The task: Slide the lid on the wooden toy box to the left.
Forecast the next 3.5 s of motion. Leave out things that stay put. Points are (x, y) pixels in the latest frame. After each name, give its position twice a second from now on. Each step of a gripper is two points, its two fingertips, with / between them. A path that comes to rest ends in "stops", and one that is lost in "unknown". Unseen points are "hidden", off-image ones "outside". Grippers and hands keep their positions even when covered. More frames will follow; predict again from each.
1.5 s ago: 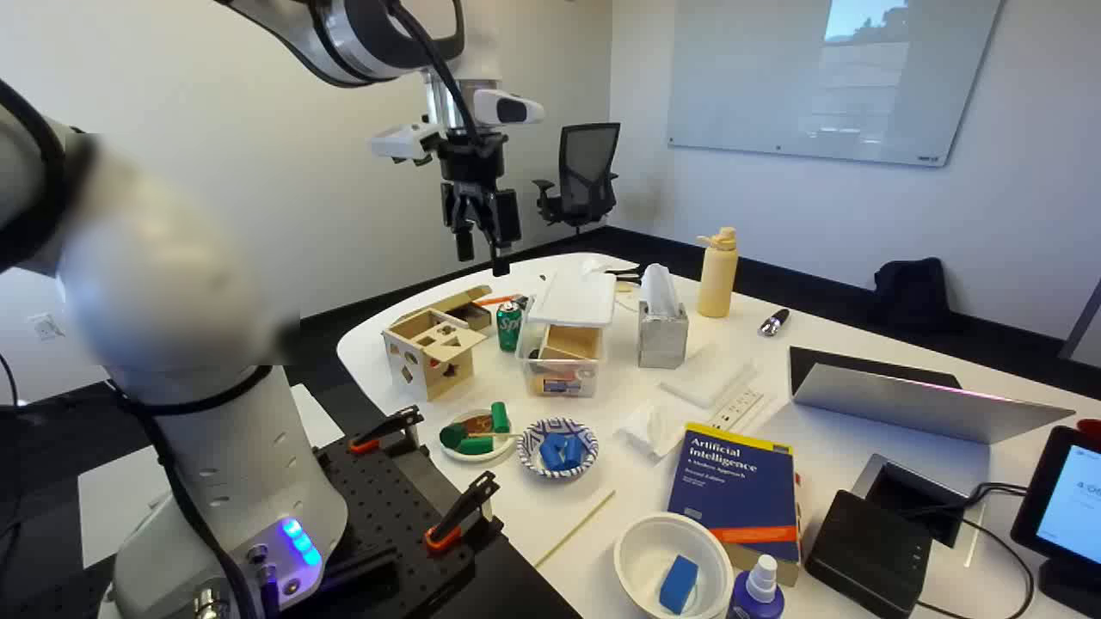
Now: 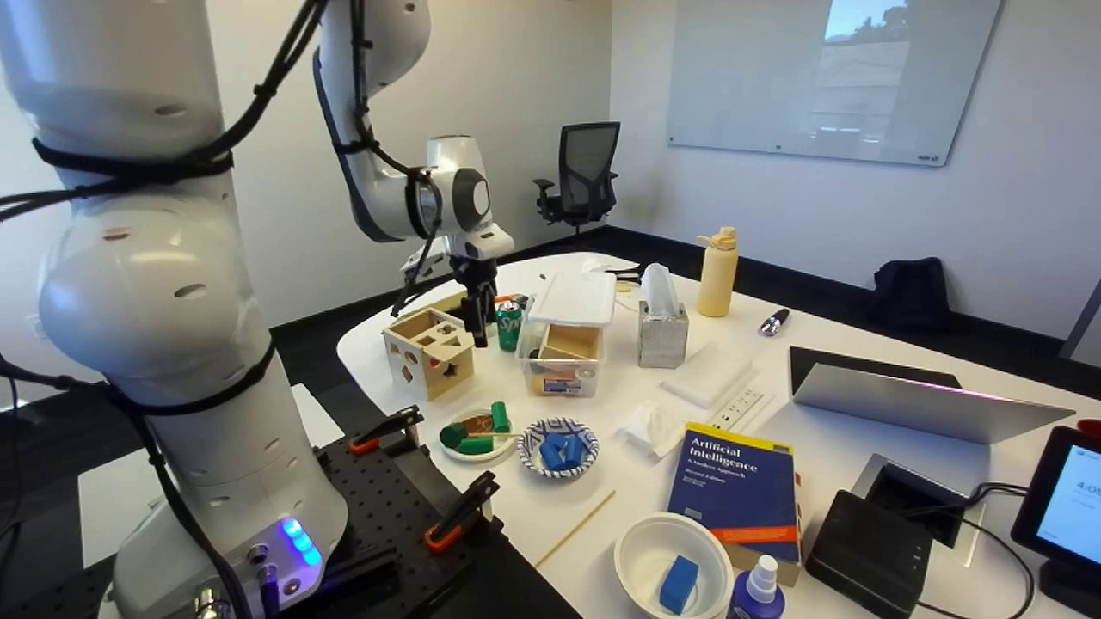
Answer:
gripper: (483, 345)/(491, 322) (482, 369)/(494, 346) (486, 381)/(496, 358) (480, 375)/(490, 352) (468, 370)/(478, 347) (464, 368)/(473, 345) (480, 355)/(489, 333) (485, 318)/(491, 297)

